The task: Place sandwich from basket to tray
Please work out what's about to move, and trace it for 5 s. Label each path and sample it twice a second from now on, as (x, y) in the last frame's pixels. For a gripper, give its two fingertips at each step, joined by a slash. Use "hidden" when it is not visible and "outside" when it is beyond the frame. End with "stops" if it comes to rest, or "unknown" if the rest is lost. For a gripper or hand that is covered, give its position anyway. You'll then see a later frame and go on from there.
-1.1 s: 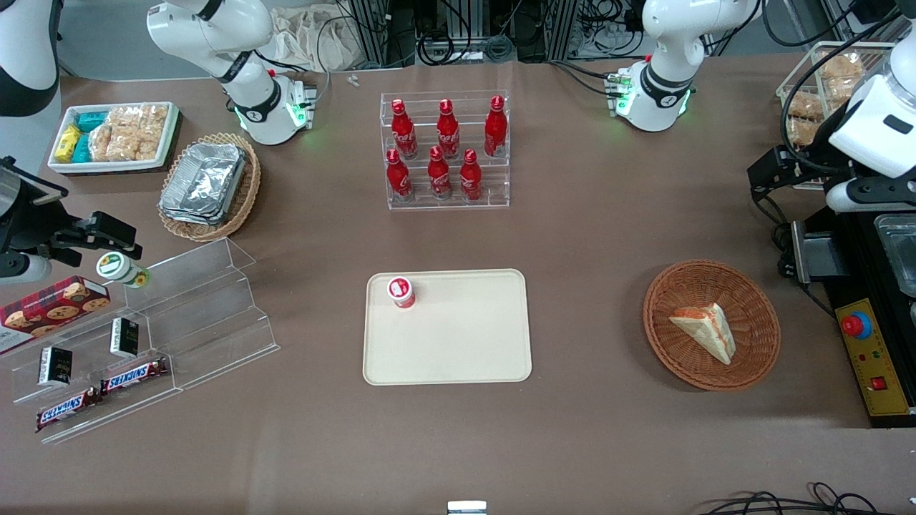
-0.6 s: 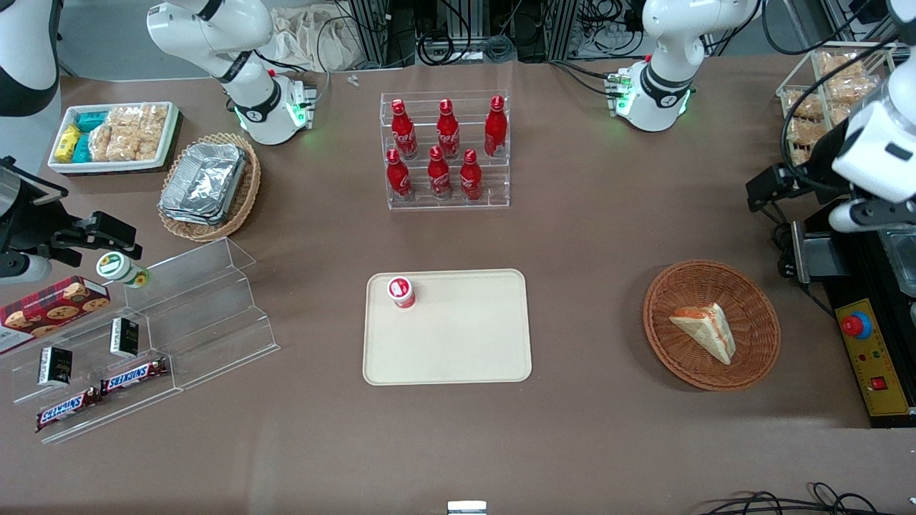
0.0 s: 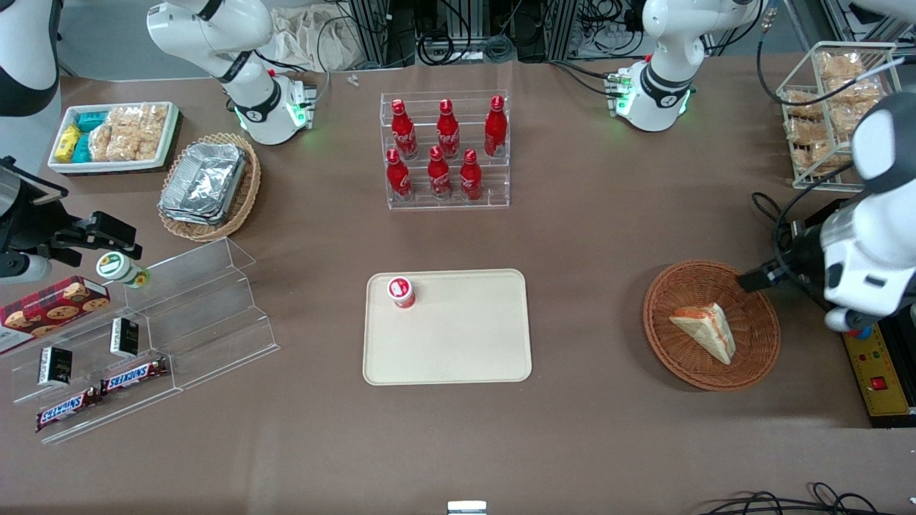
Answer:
triangular sandwich: (707, 330) (707, 330) (707, 330) (709, 333) (716, 314) (654, 318) (585, 324) (515, 330) stops
gripper: (741, 286)/(783, 263) (706, 328)/(735, 301) (692, 336)/(719, 309) (702, 336)/(713, 325) (717, 311)/(724, 305) (608, 295)/(617, 292) (506, 294)/(515, 294) (504, 314)/(513, 315) (496, 323)/(526, 325) (535, 300)/(584, 299) (642, 263)/(696, 264)

